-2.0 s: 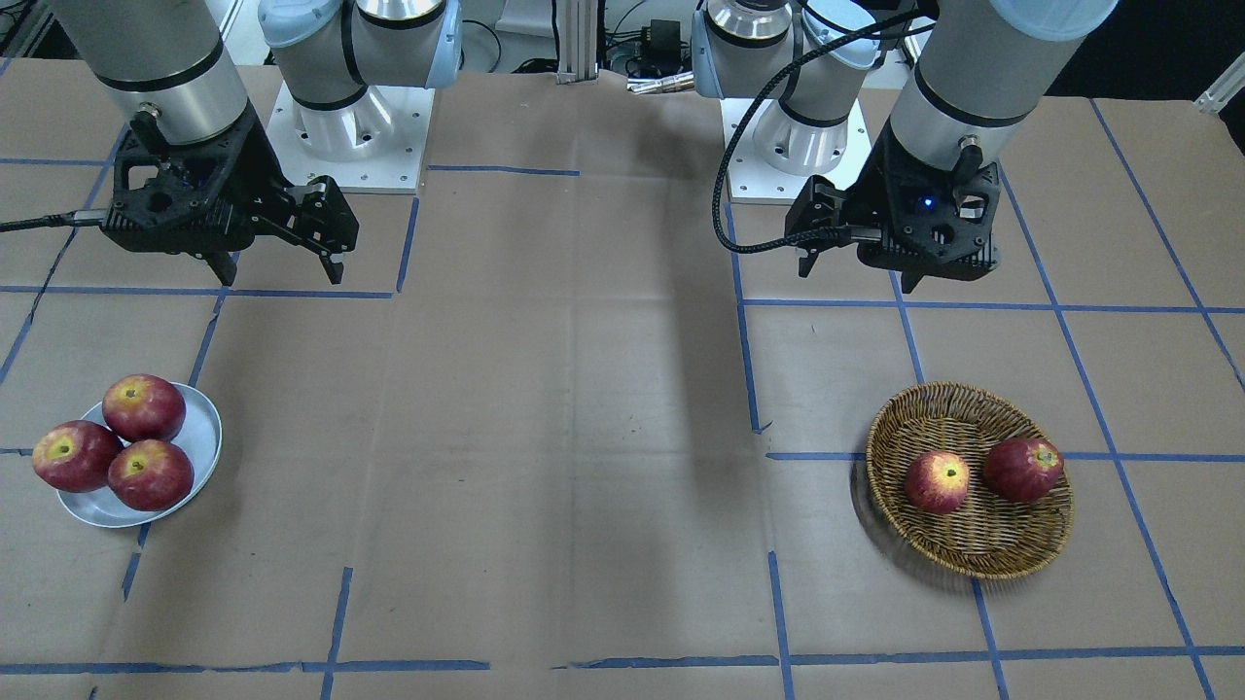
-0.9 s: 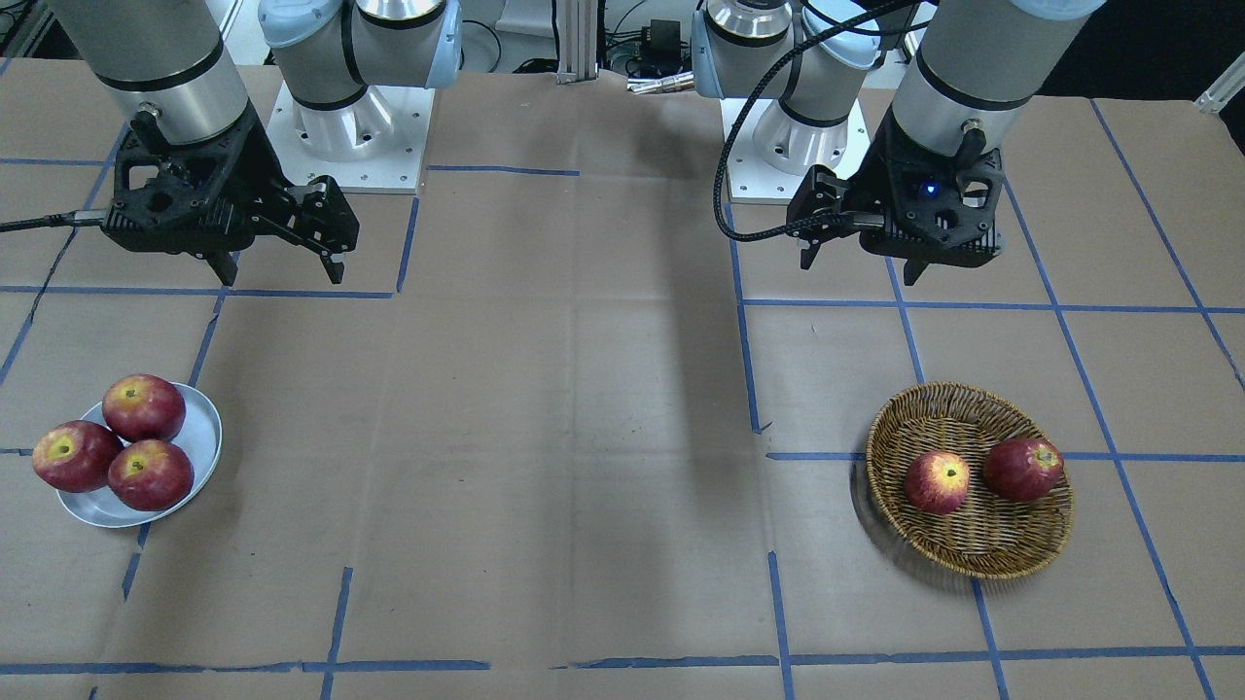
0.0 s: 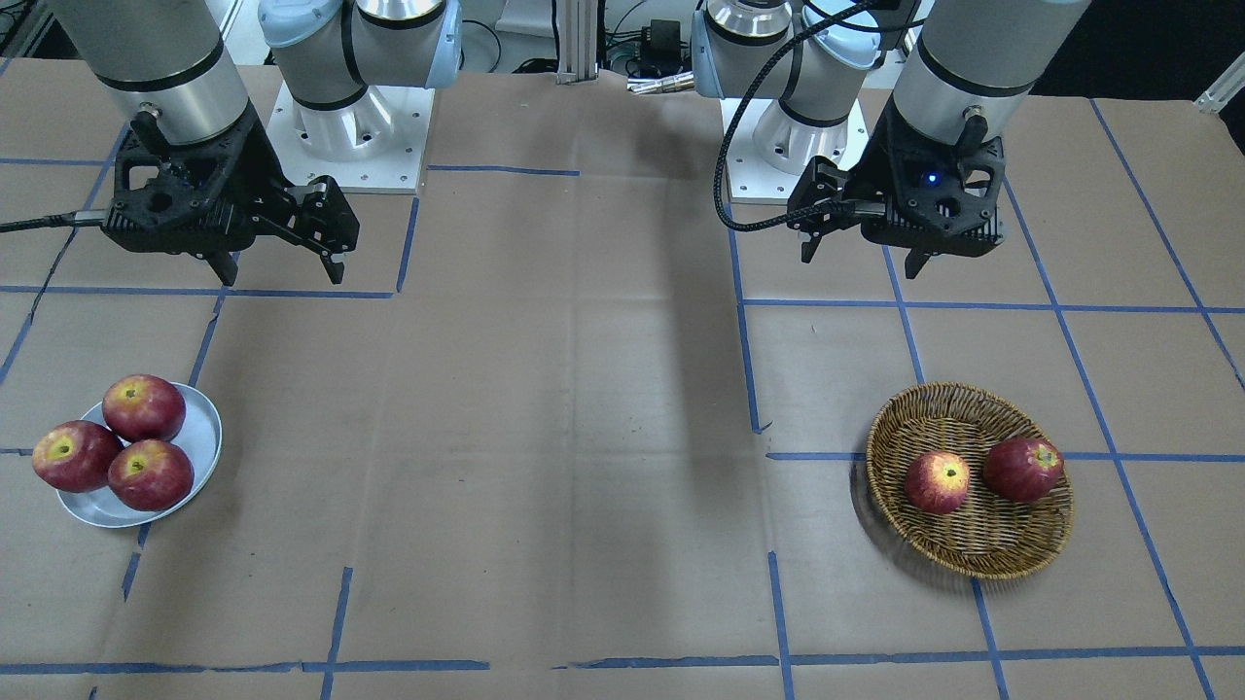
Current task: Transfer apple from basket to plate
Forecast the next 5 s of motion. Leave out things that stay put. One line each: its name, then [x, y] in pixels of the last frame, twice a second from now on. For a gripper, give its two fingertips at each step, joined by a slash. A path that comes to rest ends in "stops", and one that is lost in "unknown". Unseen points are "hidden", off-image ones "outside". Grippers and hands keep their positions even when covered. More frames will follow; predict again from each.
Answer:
red-yellow apple: [938, 480] [938, 480] [938, 480] [938, 480] [938, 480] [935, 482] [937, 480] [857, 465] [722, 443] [616, 431] [588, 442]
robot's left gripper: [904, 270]/[811, 255] [917, 276]/[824, 257] [972, 359]/[891, 337] [982, 440]/[908, 416] [972, 483]/[903, 454] [953, 486]/[900, 462] [947, 487]/[908, 470] [903, 465]/[861, 453] [728, 436]/[686, 427] [623, 425]/[584, 417] [585, 447]/[549, 439]

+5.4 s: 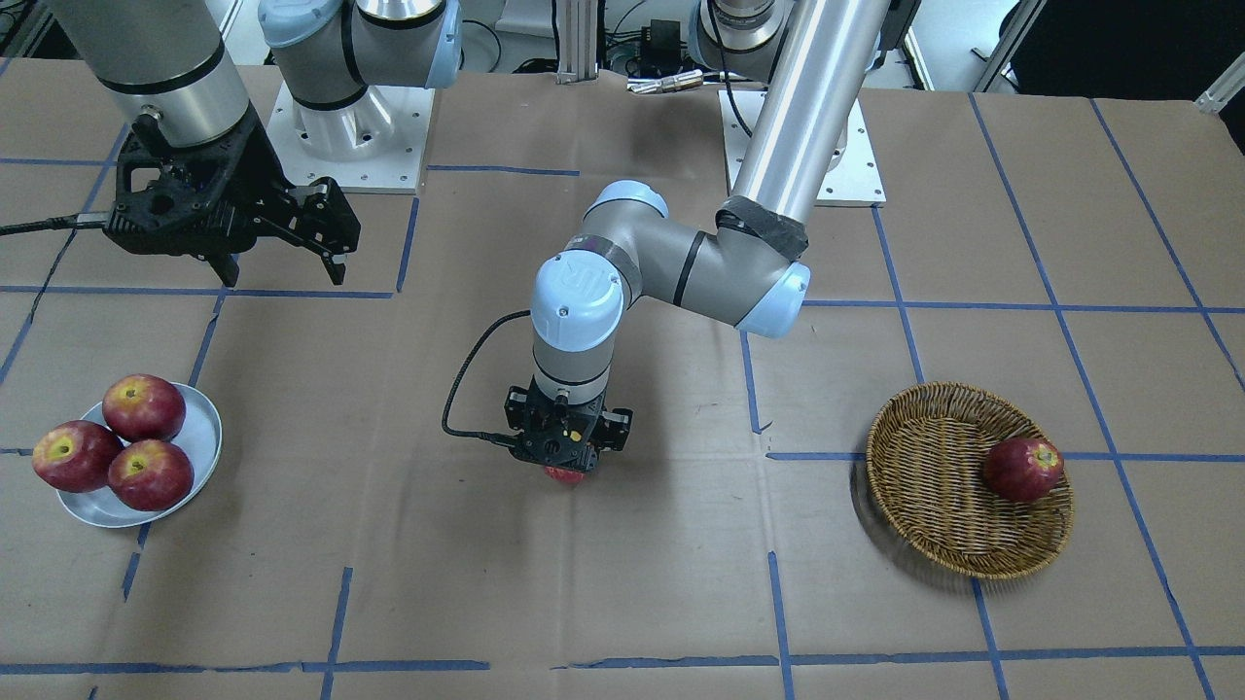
red-yellow apple: [566, 451] [566, 451] [566, 451] [566, 451] [566, 451] [566, 451] [566, 451] [565, 448] [538, 441] [370, 414] [202, 388]
robot's left gripper: [590, 450]/[542, 440] [628, 427]/[553, 412] [785, 313]/[692, 297] [911, 242]/[816, 235] [896, 253]/[802, 239] [875, 247]/[781, 228] [878, 246]/[782, 226] [874, 263]/[779, 244] stops
robot's right gripper: [337, 278]/[240, 279] [337, 278]/[240, 279] [338, 279]/[239, 280] [417, 303]/[320, 305] [538, 362]/[452, 362] [586, 412]/[509, 411] [606, 448]/[535, 448] [597, 455]/[542, 456] [577, 445]/[535, 445] [444, 404]/[395, 403] [243, 387]/[188, 389]

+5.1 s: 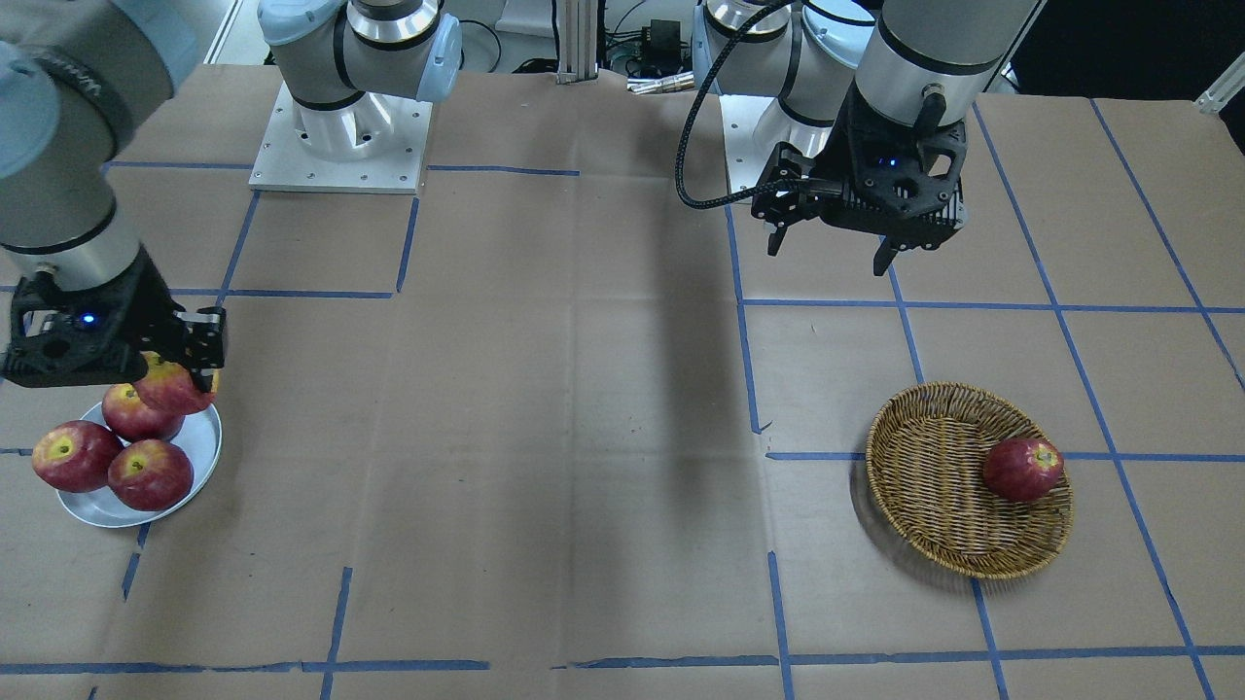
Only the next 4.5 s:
red-yellow apple: [173, 383] [137, 397] [100, 411] [81, 420] [88, 421] stops
robot's right gripper: [210, 385]/[156, 387] [101, 394]/[48, 400] [99, 419]/[48, 427] [112, 428]/[63, 436] [121, 420]/[32, 435] [122, 399]/[22, 416] [216, 340]/[116, 352] [338, 297]/[243, 304] [356, 279]/[260, 283] [336, 278]/[238, 279]

